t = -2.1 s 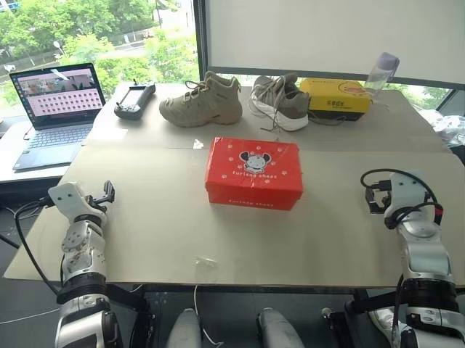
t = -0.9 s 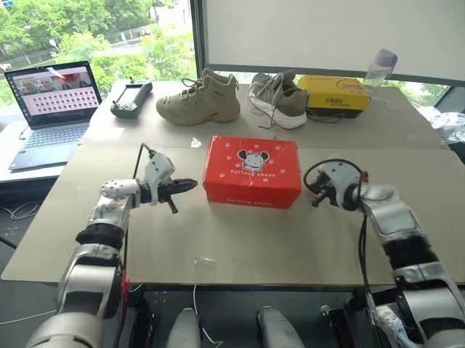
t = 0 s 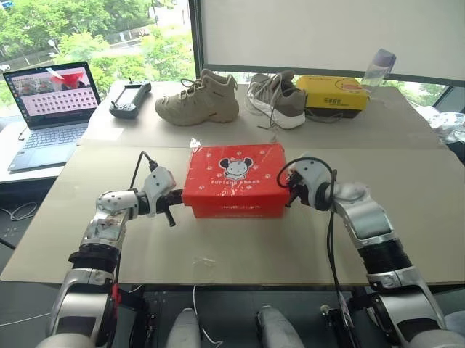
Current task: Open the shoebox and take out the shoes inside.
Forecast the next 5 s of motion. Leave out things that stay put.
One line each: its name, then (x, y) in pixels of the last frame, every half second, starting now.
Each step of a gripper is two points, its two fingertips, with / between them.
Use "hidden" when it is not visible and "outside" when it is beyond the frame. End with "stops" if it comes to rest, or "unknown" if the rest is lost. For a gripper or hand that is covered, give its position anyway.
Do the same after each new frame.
red shoebox: (236, 181) (244, 187) (247, 187) (246, 187) (244, 186) (241, 183) (237, 176) (235, 173) (232, 170) stops
left gripper: (191, 193)/(191, 196) (197, 191)/(197, 194) (185, 195)/(185, 197) (158, 193)/(158, 196) (139, 196)/(139, 198) (159, 208)/(159, 211) (171, 211)/(171, 213) (175, 209)/(175, 211) (179, 207)/(179, 209) (183, 200)/(183, 202) (186, 199)/(186, 201)
right gripper: (283, 184)/(282, 188) (293, 190)/(292, 193) (306, 189)/(305, 192) (312, 205)/(310, 208) (285, 226)/(283, 229) (267, 216)/(265, 219) (267, 195)/(266, 198) (261, 168)/(260, 172) (255, 142)/(253, 145) (238, 136)/(234, 152) (232, 152)/(230, 179)

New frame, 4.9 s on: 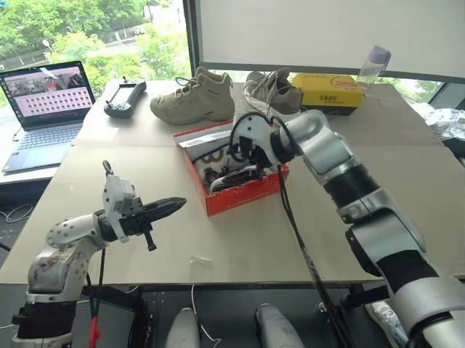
small white sneaker: (241, 181) (241, 181) (241, 181) (240, 174) (236, 149) (245, 126) (287, 97) (335, 138) (329, 170) stops
left gripper: (186, 199)/(186, 201) (185, 200)/(185, 202) (185, 199)/(185, 201) (185, 196)/(186, 198) (186, 189)/(187, 191) (187, 174)/(189, 176) stops
right gripper: (232, 149)/(230, 177) (232, 167)/(230, 191) (235, 176)/(234, 196) (235, 173)/(234, 187) (235, 143)/(234, 159) (248, 121)/(247, 140) (290, 96)/(287, 114) (314, 127)/(311, 140) (300, 154)/(293, 169) (284, 123)/(270, 145) (229, 134)/(217, 158)

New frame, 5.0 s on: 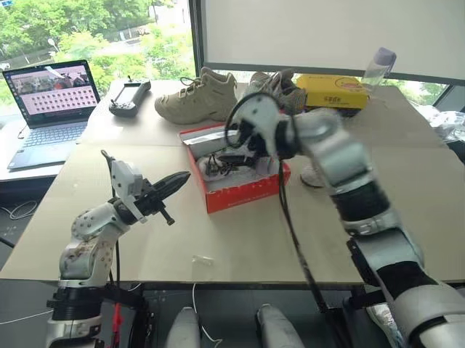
small white sneaker: (224, 162) (222, 163) (222, 163) (222, 163) (219, 138) (251, 110) (347, 180) (342, 195) stops
left gripper: (189, 172)/(190, 174) (187, 175)/(188, 177) (186, 175)/(187, 177) (186, 175)/(187, 177) (186, 175)/(187, 177) (187, 175)/(188, 178) (192, 181)/(193, 183) (197, 187)/(198, 189) (196, 187)/(197, 189) (193, 182)/(194, 185) (160, 170)/(162, 172)
right gripper: (229, 134)/(217, 158) (223, 153)/(217, 178) (222, 156)/(217, 177) (222, 158)/(217, 175) (215, 133)/(211, 147) (248, 107)/(245, 124) (339, 164)/(339, 181) (335, 181)/(333, 196) (336, 178)/(337, 194) (341, 145)/(336, 168) (335, 125)/(317, 140)

